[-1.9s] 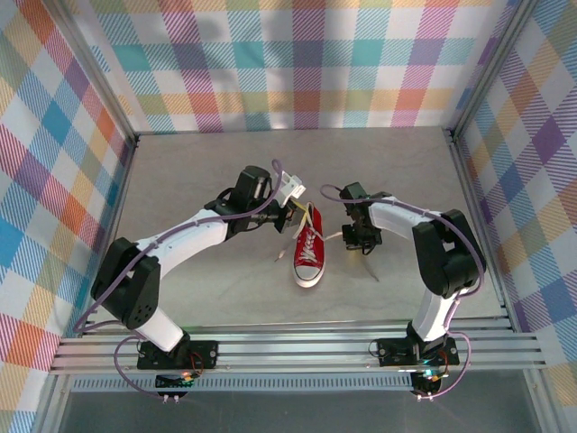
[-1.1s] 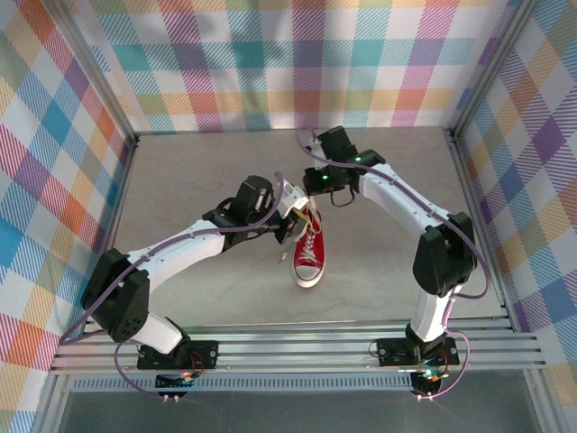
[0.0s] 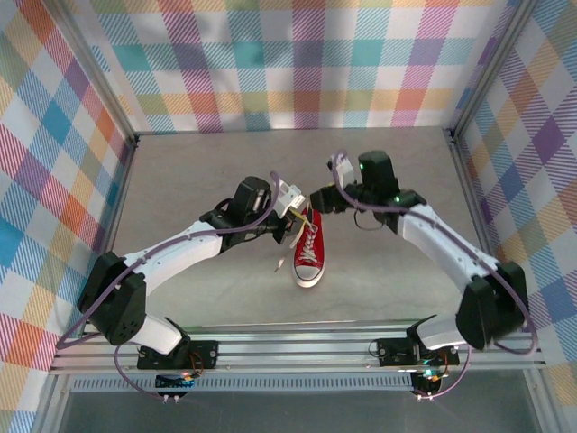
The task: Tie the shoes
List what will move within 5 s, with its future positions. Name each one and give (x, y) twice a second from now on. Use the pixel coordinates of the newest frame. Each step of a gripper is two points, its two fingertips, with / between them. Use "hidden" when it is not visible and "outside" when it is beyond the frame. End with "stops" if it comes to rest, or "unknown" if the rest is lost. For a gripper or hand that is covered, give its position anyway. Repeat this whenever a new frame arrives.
robot's left gripper: (304, 221)/(304, 221) (306, 219)/(306, 219) (308, 215)/(308, 215) (306, 215)/(306, 216) (281, 198)/(291, 201) (278, 214)/(291, 217) (276, 221)/(288, 223) (278, 223)/(278, 223) (273, 212)/(273, 212) (268, 220)/(268, 220) (301, 233)/(301, 233)
robot's right gripper: (309, 198)/(320, 192) (312, 237)/(321, 221) (302, 231)/(309, 213) (302, 221)/(302, 220) (303, 221)/(303, 221) (303, 224)/(304, 224) (304, 224)/(304, 224) (305, 221)/(305, 221) (304, 217)/(304, 217) (304, 218)/(304, 218) (301, 210)/(302, 210)

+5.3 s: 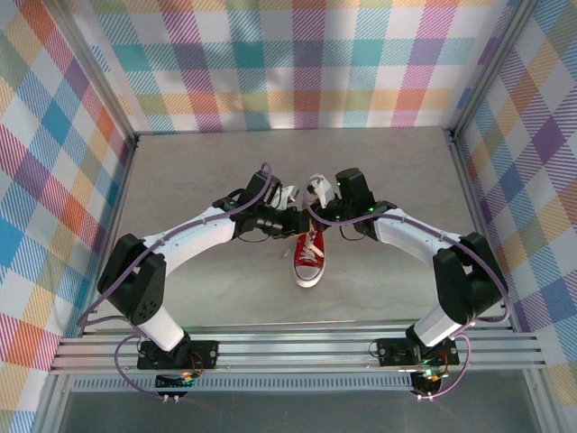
robot's left gripper: (306, 231)/(311, 229) (285, 220)/(295, 221) (297, 208)/(306, 211) (304, 210)/(304, 210) (298, 203)/(298, 203) (296, 204)/(296, 204) (294, 202)/(294, 202) (294, 202)/(294, 202) (292, 207)/(292, 207) (288, 218)/(289, 218) (275, 215)/(286, 219)
robot's right gripper: (302, 212)/(302, 212) (302, 219)/(302, 219) (299, 221)/(299, 221) (300, 227)/(306, 218) (313, 252)/(320, 241) (311, 258)/(317, 248) (313, 258)/(313, 258) (318, 251)/(318, 250) (336, 242)/(337, 242) (341, 240)/(341, 240) (336, 243)/(336, 243)

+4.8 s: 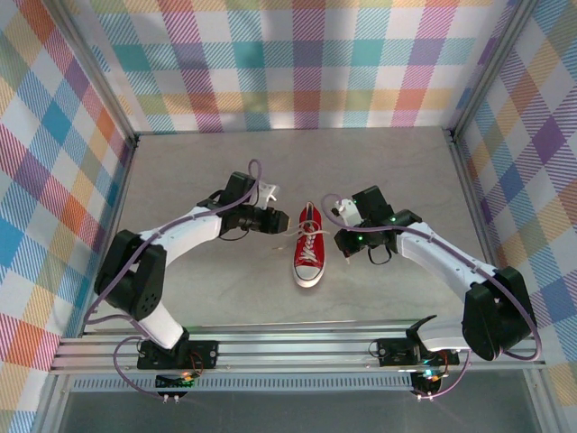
robot's left gripper: (280, 222)/(288, 224) (283, 213)/(291, 222) (305, 226)/(309, 237) (308, 231)/(311, 241) (310, 237)/(310, 237) (309, 236)/(309, 236) (309, 234)/(309, 234) (308, 226)/(308, 226) stops
robot's right gripper: (338, 242)/(338, 242) (335, 244)/(335, 244) (332, 244)/(332, 244) (332, 244)/(332, 244) (333, 237)/(344, 234) (320, 222)/(329, 223) (312, 223)/(318, 224) (313, 222)/(314, 222) (314, 221)/(314, 221) (310, 222)/(315, 221) (319, 215)/(326, 216)

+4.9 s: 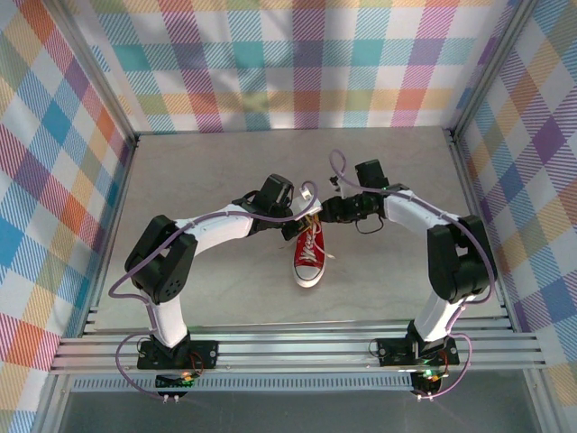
robot's left gripper: (309, 223)/(310, 223) (309, 225)/(309, 225) (310, 226)/(310, 226) (310, 226)/(310, 226) (310, 226)/(310, 226) (310, 226)/(310, 227) (309, 228)/(309, 228) (309, 225)/(311, 227) (307, 223)/(311, 228) (295, 220)/(303, 231) (301, 229)/(305, 233)
robot's right gripper: (316, 216)/(323, 217) (320, 224)/(323, 225) (313, 222)/(316, 223) stops

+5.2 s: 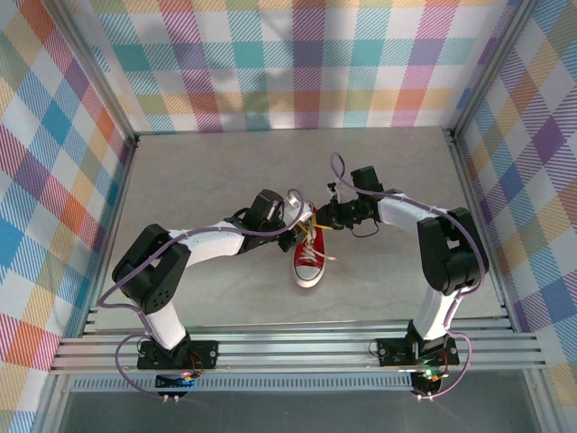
robot's left gripper: (304, 229)/(306, 233) (307, 229)/(309, 231) (309, 227)/(310, 228) (311, 228)/(311, 228) (310, 226)/(311, 226) (308, 224)/(308, 224) (298, 217)/(306, 224) (274, 210)/(287, 210) (282, 225)/(294, 221) (288, 227)/(293, 225) (284, 232)/(294, 229)

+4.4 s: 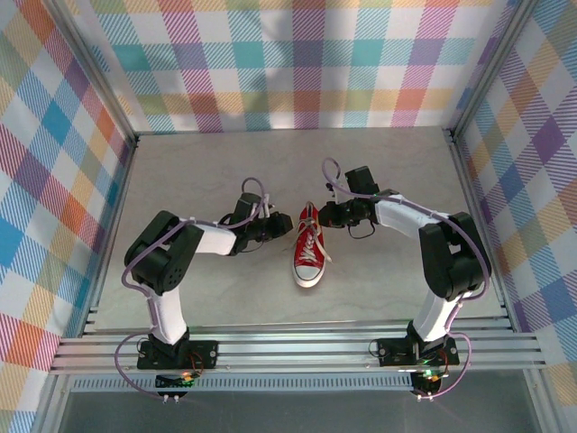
robot's left gripper: (291, 225)/(294, 224) (283, 230)/(293, 227) (291, 230)/(293, 229) (282, 217)/(282, 217) (304, 234)/(304, 234) (334, 252)/(334, 252) (326, 247)/(339, 254) (295, 212)/(312, 216) (286, 216)/(302, 212) (296, 215)/(310, 210) (302, 213)/(306, 211)
robot's right gripper: (318, 221)/(318, 221) (318, 221)/(318, 221) (318, 222)/(318, 222) (319, 219)/(319, 219) (306, 207)/(306, 207) (298, 206)/(298, 206) (293, 204)/(302, 201) (318, 209)/(332, 205) (326, 253)/(342, 252) (316, 256)/(332, 254) (313, 257)/(324, 253)

